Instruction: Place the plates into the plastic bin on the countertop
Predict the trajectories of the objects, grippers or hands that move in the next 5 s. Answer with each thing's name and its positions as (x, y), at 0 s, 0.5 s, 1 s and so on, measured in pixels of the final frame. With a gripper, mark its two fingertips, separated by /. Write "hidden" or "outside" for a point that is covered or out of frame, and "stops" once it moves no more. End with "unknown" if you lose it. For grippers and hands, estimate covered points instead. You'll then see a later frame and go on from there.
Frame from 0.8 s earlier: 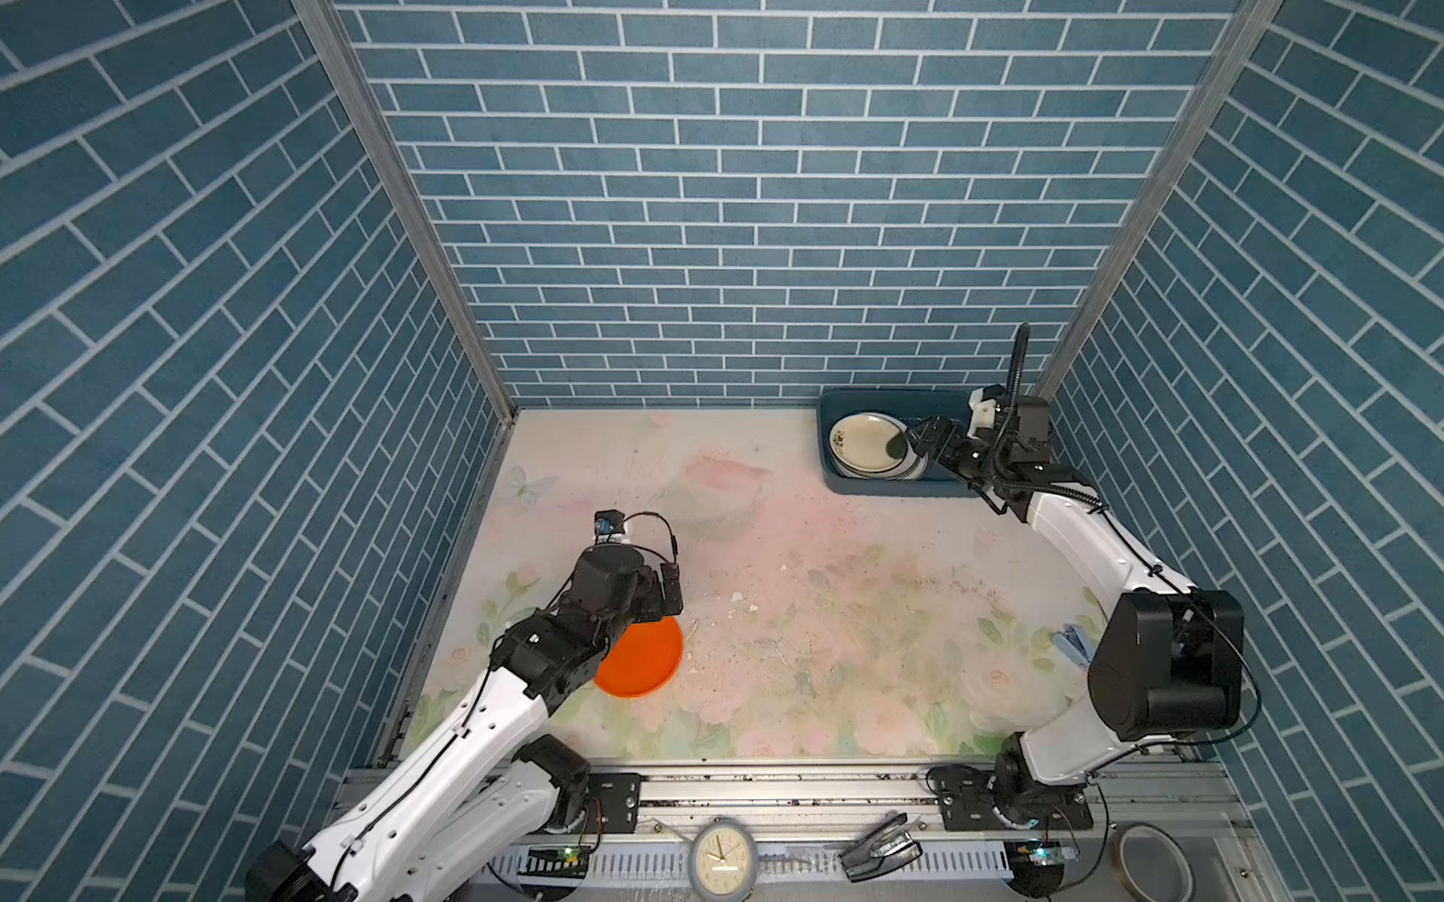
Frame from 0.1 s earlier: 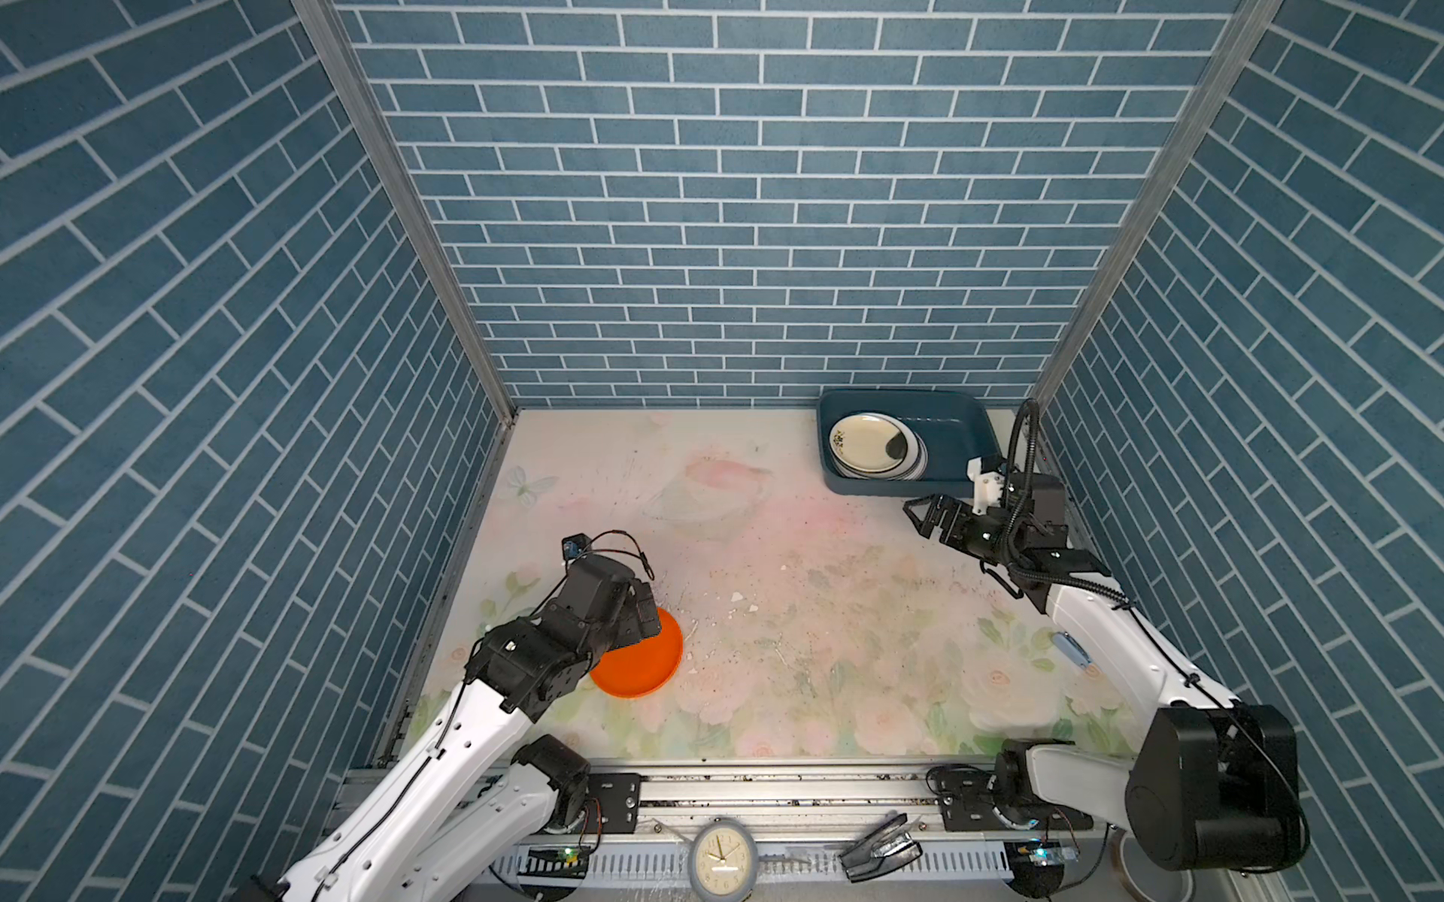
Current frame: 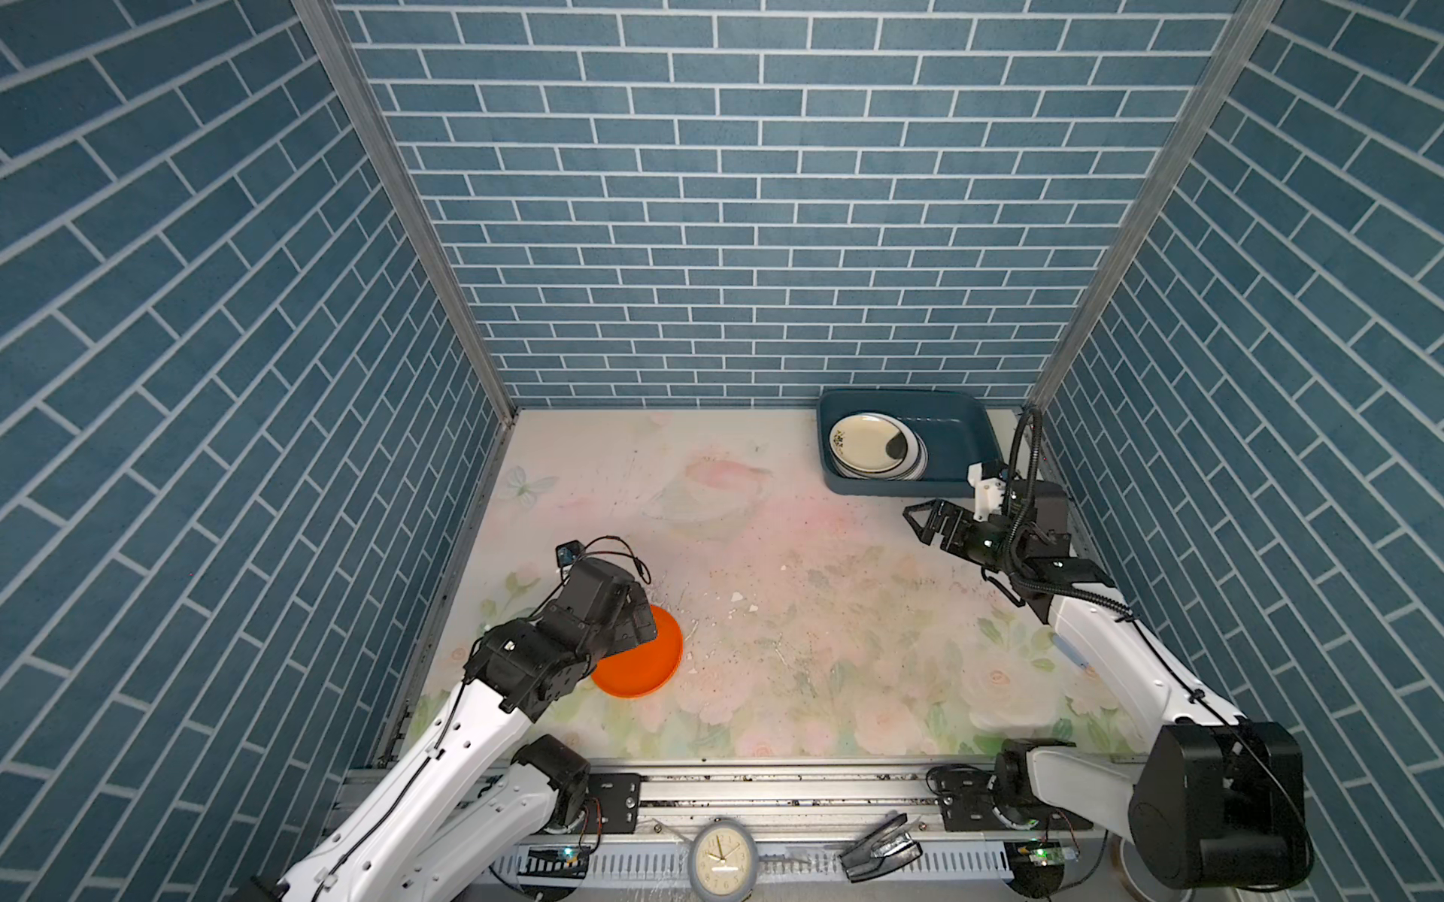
orange plate: (639, 652) (639, 649) (642, 644) (657, 628) (672, 598) (682, 568) (703, 547) (764, 520) (822, 503) (848, 505) (871, 483)
robot's left gripper: (581, 629)/(644, 608) (575, 694)/(633, 658) (606, 693)/(641, 659) (617, 673)/(636, 653) (638, 621)/(642, 618) (643, 580)/(646, 578) (662, 562)/(665, 560) (713, 528)/(715, 527) (800, 506)/(802, 505) (813, 509)/(815, 507) (766, 505)/(812, 490)
robot's right gripper: (907, 510)/(944, 526) (909, 504)/(942, 522) (908, 513)/(942, 533) (915, 510)/(949, 530) (922, 509)/(956, 530) (932, 513)/(968, 536) (928, 511)/(955, 535) (910, 507)/(929, 534) (889, 516)/(905, 537) (890, 515)/(891, 516) (906, 502)/(907, 503)

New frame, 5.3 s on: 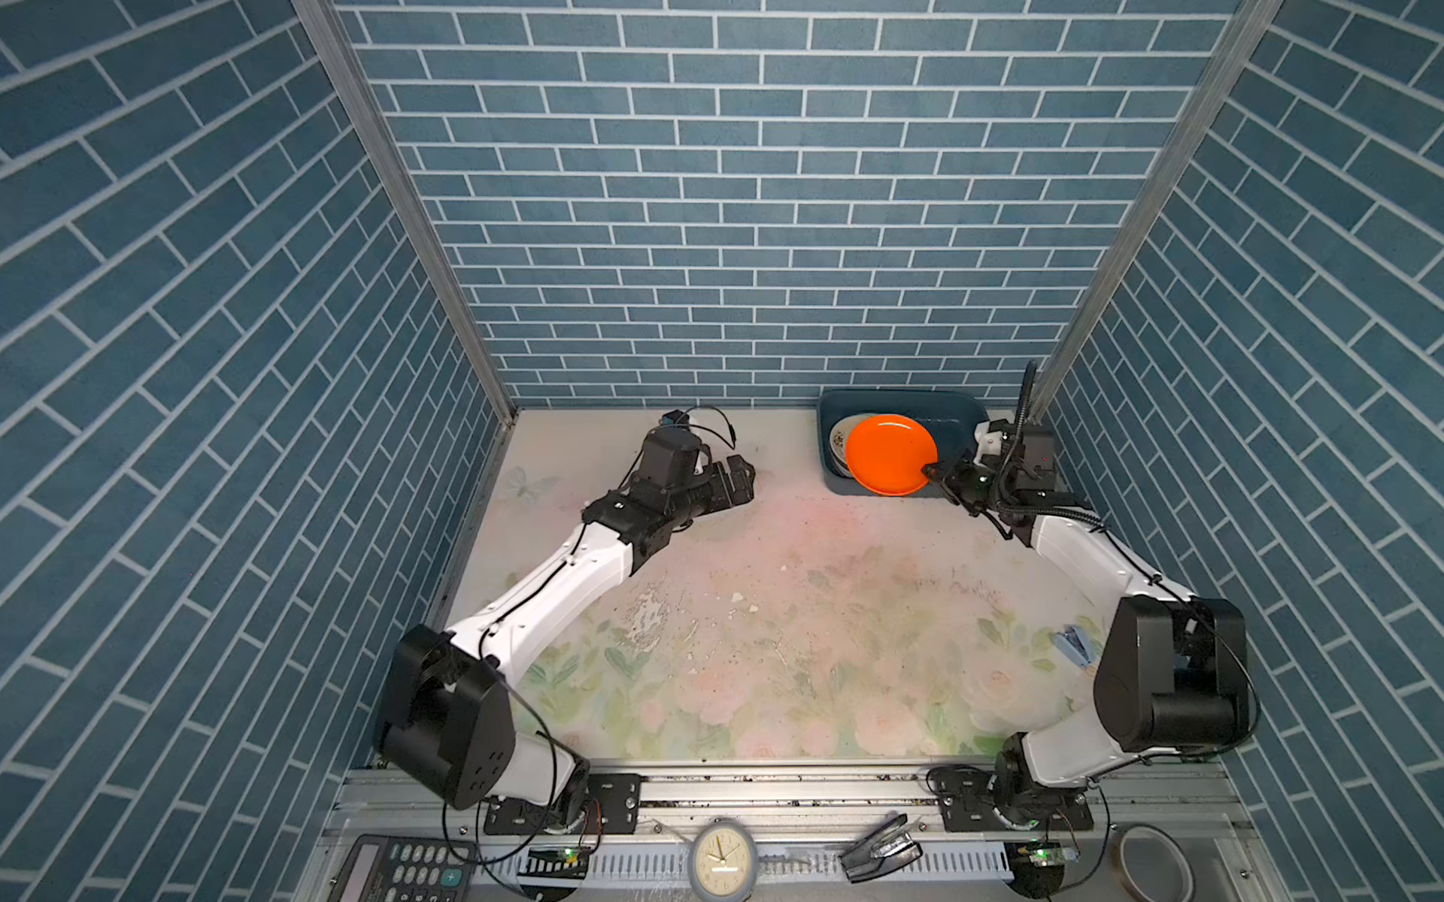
orange plate: (891, 453) (882, 440) (873, 424) (866, 442) stops
robot's left gripper: (702, 485)/(753, 471) (634, 504)/(688, 486) (627, 513)/(682, 495) (600, 510)/(656, 489) (529, 529)/(588, 503) (524, 553)/(583, 537) (543, 548)/(600, 538) (550, 529)/(607, 522) stops
robot's right gripper: (926, 467)/(927, 468) (914, 446)/(915, 447) (904, 432)/(905, 433) (889, 432)/(912, 453) (942, 441)/(982, 463) (977, 499)/(1031, 520) (994, 534)/(1050, 554) (979, 520)/(1032, 534) (969, 523)/(1021, 534) stops

